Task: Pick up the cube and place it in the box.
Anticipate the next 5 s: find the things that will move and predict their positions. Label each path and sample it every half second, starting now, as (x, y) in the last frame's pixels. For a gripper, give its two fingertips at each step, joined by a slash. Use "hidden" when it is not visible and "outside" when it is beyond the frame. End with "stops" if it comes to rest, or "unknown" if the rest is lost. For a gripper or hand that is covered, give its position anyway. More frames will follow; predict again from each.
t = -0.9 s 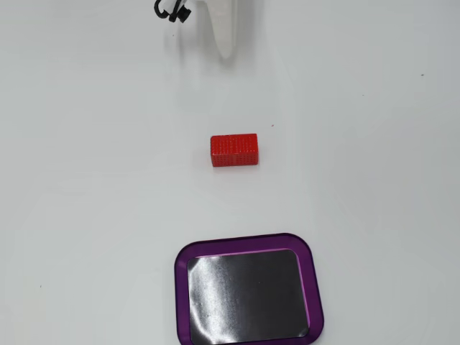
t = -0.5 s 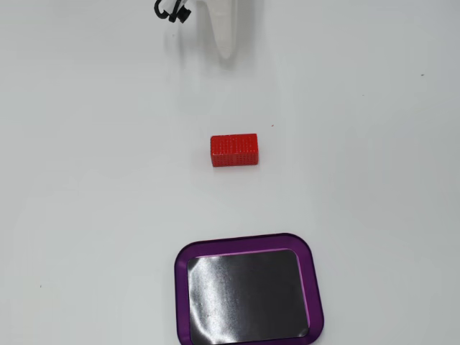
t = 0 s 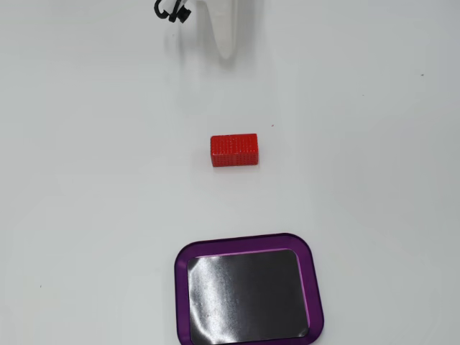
red block: (234, 150) (234, 150) (234, 150) (234, 150) (234, 150) (236, 133) (241, 111) (242, 130) (250, 211) (254, 250) (256, 266)
white gripper: (226, 58)/(228, 55) (211, 65)/(214, 58) (219, 36)/(221, 59) (238, 142)/(236, 117) (240, 170)/(237, 134) (242, 148)/(239, 125) (248, 125)/(245, 105) (250, 137)/(247, 127) (258, 218)/(254, 206) (258, 242)/(254, 230) (247, 231)/(248, 208)

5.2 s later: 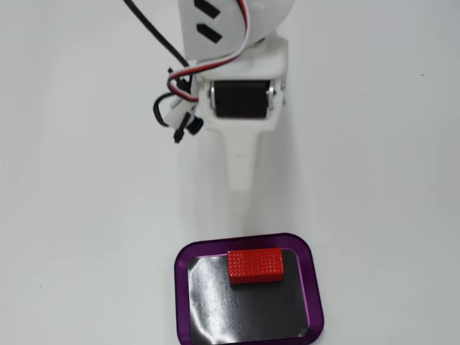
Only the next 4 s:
white gripper: (240, 217)/(243, 187) (226, 93)/(231, 71) (205, 43)/(221, 35) (199, 49)/(216, 44) (205, 64)/(216, 53) (213, 60)/(217, 55) stops

